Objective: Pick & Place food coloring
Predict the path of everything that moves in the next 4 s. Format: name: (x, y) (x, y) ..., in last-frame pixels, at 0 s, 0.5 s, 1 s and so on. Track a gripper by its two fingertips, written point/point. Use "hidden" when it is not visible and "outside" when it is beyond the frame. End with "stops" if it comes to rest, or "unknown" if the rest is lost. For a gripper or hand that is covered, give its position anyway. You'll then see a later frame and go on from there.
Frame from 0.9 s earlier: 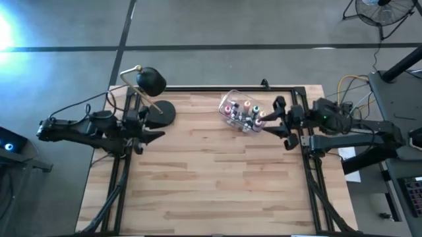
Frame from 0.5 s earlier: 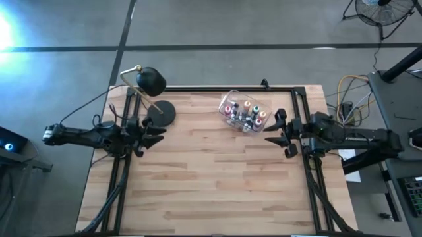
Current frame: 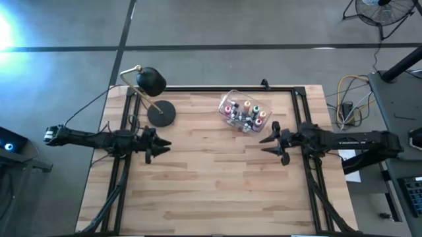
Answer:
robot's right gripper: (260, 148)/(259, 142) (266, 151)/(264, 145) (270, 149)/(268, 142) stops

